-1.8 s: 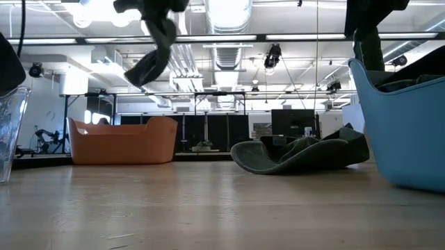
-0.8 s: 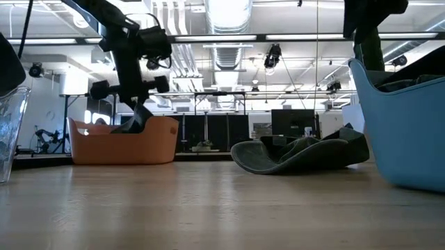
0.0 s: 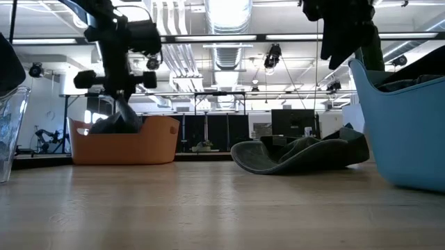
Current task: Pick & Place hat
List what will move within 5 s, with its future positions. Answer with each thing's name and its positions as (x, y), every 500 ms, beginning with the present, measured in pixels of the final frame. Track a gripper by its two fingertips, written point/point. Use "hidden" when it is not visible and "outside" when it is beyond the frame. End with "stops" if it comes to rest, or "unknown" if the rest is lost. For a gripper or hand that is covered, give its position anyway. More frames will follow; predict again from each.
dark green baseball cap: (302, 152) (302, 152) (302, 152) (302, 152) (302, 152) (302, 152) (302, 152) (302, 152) (304, 152) (309, 153) (285, 137)
robot's left gripper: (124, 104)/(125, 104) (118, 109)/(123, 108) (143, 76)/(153, 74) (171, 70)/(180, 65) (172, 72)/(181, 66) (172, 72)/(181, 65) (172, 71)/(181, 64) (129, 52)/(139, 44) (130, 50)/(140, 42) (131, 50)/(140, 41) (134, 47)/(143, 38)
robot's right gripper: (323, 60)/(329, 69) (308, 52)/(313, 60) (298, 56)/(302, 66) (356, 87)/(337, 94) (357, 126)/(337, 126) (338, 134)/(322, 134) (278, 106)/(267, 107) (253, 127)/(244, 127) (256, 140)/(245, 139) (277, 156)/(268, 156) (261, 144)/(261, 144)

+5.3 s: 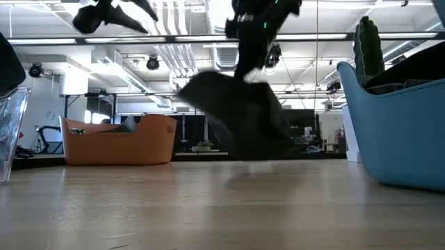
dark green baseball cap: (242, 115) (236, 95) (230, 75) (224, 59) (219, 55) (216, 50) (186, 65) (139, 57) (130, 81) (140, 98) (146, 106)
robot's left gripper: (148, 26)/(156, 15) (145, 19)/(153, 9) (165, 10)/outside (160, 21)/(167, 11) (169, 35)/(176, 25) (180, 30)/(182, 28) (159, 39)/(159, 39) (103, 34)/(104, 34) (102, 63)/(102, 63) (126, 74)/(126, 73) (135, 84)/(135, 84)
robot's right gripper: (233, 81)/(233, 81) (242, 32)/(242, 32) (236, 34)/(236, 34) (239, 36)/(239, 36) (234, 31)/(235, 31) (232, 27)/(232, 27) (236, 31)/(240, 36) (244, 35)/(254, 41) (243, 35)/(253, 41) (242, 33)/(251, 39) (246, 36)/(256, 42)

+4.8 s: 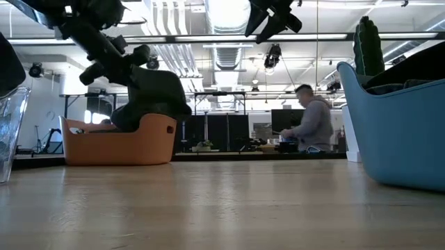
dark green baseball cap: (151, 102) (136, 114) (116, 118) (115, 123) (118, 121) stops
robot's left gripper: (138, 83)/(138, 83) (120, 98)/(121, 98) (98, 102)/(98, 102) (98, 123)/(101, 122) (101, 95)/(112, 91) (142, 28)/(142, 14) (139, 9)/outside (130, 17)/(127, 0) (128, 19)/(125, 3) (128, 19)/(125, 3) (126, 14)/outside
robot's right gripper: (246, 36)/(256, 43) (246, 36)/(256, 42) (246, 36)/(256, 42) (248, 43)/(258, 49) (247, 45)/(256, 53) (254, 10)/(258, 21) (295, 27)/(299, 39) (336, 27)/(334, 40) (343, 24)/(338, 41) (346, 32)/(338, 51) (350, 60)/(343, 78)

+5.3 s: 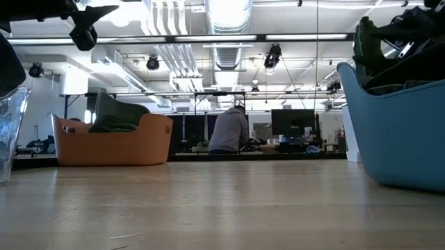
robot's left gripper: (123, 11)/outside (109, 31)/(98, 11) (88, 98)/(82, 80) (89, 91)/(82, 73) (90, 92)/(82, 74) (95, 85)/(85, 68) (111, 56)/(100, 45) (111, 67)/(99, 58) stops
robot's right gripper: (366, 37)/(353, 58) (380, 31)/(363, 54) (380, 31)/(363, 54) (366, 34)/(352, 53) (342, 56)/(346, 48) (342, 54)/(346, 51) (342, 53)/(346, 53) (342, 53)/(346, 53) (342, 53)/(346, 53) (342, 56)/(346, 52) (343, 47)/(346, 40)

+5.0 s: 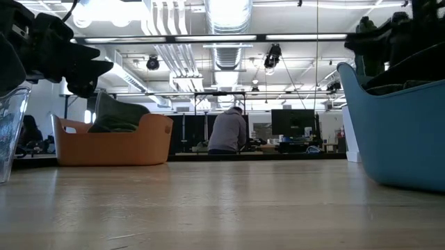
robot's right gripper: (343, 47)/(346, 40) outside/(366, 10) (368, 33)/(352, 44) (365, 46)/(350, 56) stops

